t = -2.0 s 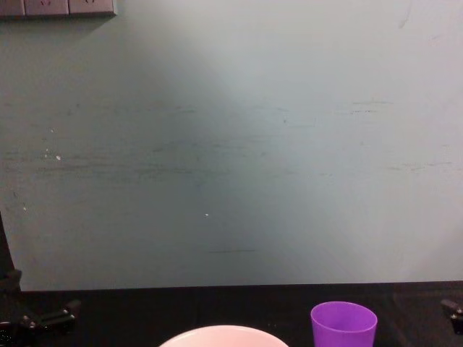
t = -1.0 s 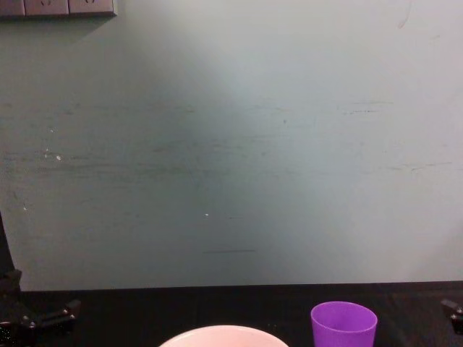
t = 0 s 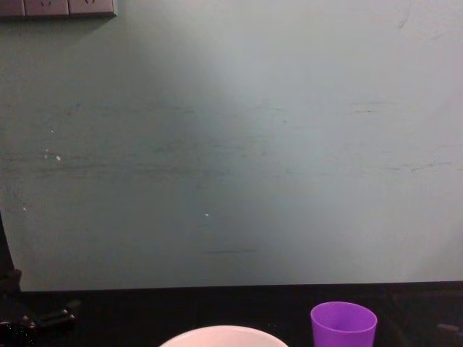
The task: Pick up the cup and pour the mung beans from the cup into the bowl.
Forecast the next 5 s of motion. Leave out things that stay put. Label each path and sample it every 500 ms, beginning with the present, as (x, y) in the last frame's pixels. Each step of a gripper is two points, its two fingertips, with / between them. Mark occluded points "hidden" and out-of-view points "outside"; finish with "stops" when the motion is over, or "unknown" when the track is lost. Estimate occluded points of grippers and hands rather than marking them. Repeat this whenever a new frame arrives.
purple plastic cup: (343, 340) (343, 340) (343, 340) (343, 340) (343, 339) (344, 333) (354, 267) (368, 181) (373, 165) stops
right gripper: (394, 346)/(442, 330) (359, 346)/(404, 327) (330, 346)/(373, 322) (316, 343)/(356, 314) (313, 340)/(351, 314) (316, 332)/(352, 309) (325, 260)/(362, 244) (336, 165)/(372, 158) (340, 146)/(377, 141) stops

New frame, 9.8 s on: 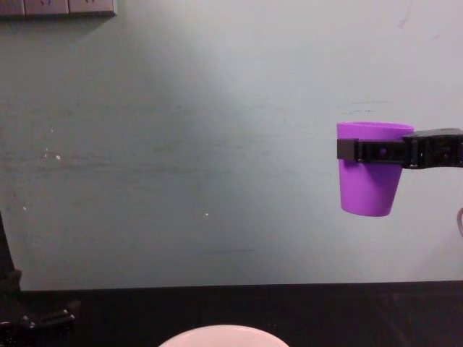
purple plastic cup: (372, 167) (372, 167) (372, 167) (372, 167) (372, 167) (372, 167) (372, 167) (372, 167) (372, 167) (353, 175) (330, 203)
right gripper: (340, 149)/(377, 144) (340, 149)/(377, 144) (340, 149)/(377, 144) (340, 149)/(377, 144) (340, 149)/(377, 144) (340, 149)/(377, 144) (340, 149)/(377, 144) (340, 149)/(377, 144) (340, 149)/(377, 144) (322, 159)/(356, 150) (298, 201)/(329, 174)

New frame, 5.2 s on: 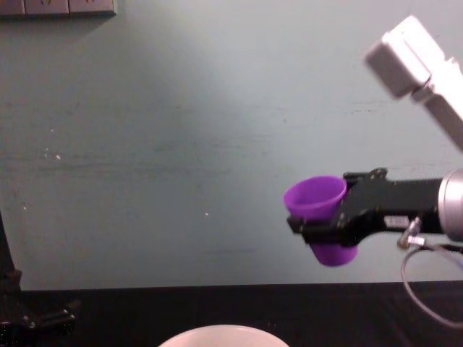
purple plastic cup: (323, 219) (302, 246) (293, 254) (291, 253) (286, 262) (281, 271) (273, 277) (268, 280) (264, 282) (266, 279) (267, 276)
mung beans: hidden hidden (305, 267) (303, 265) (297, 271) (292, 278) (283, 283) (275, 289) (265, 299) (261, 306) (261, 309)
right gripper: (290, 223)/(320, 187) (277, 269)/(300, 215) (270, 282)/(286, 222) (268, 280)/(282, 220) (265, 290)/(272, 230) (261, 299)/(263, 239) (260, 304)/(253, 245) (258, 309)/(245, 250) (257, 314)/(237, 256) (259, 312)/(237, 256) (264, 308)/(236, 257)

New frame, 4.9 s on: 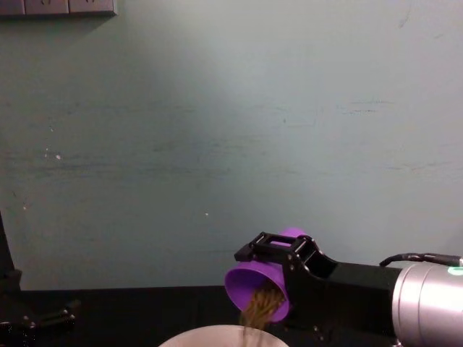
purple plastic cup: (267, 277) (266, 273) (276, 267) (292, 260) (309, 253) (316, 253) (321, 257) (324, 269) (328, 280) (328, 299) (327, 318)
right gripper: (263, 309)/(237, 256) (267, 304)/(232, 261) (272, 294)/(248, 252) (278, 281)/(279, 235) (283, 267)/(309, 218) (287, 258)/(319, 219) (291, 254)/(325, 225) (296, 262)/(330, 238) (300, 270)/(336, 251) (299, 294)/(335, 271) (299, 317)/(334, 291)

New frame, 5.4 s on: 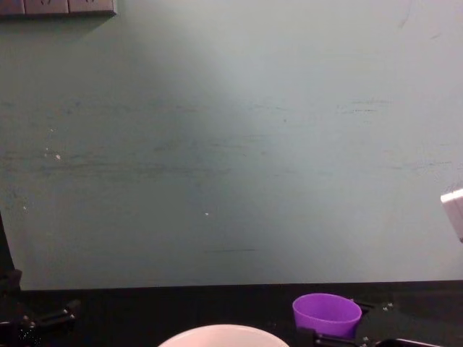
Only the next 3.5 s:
right gripper: (298, 336)/(333, 307) (299, 336)/(335, 306) (300, 336)/(337, 305) (299, 337)/(336, 299) (315, 273)/(351, 250) (373, 241)/(424, 232) (400, 242)/(454, 236) (409, 247)/(462, 241)

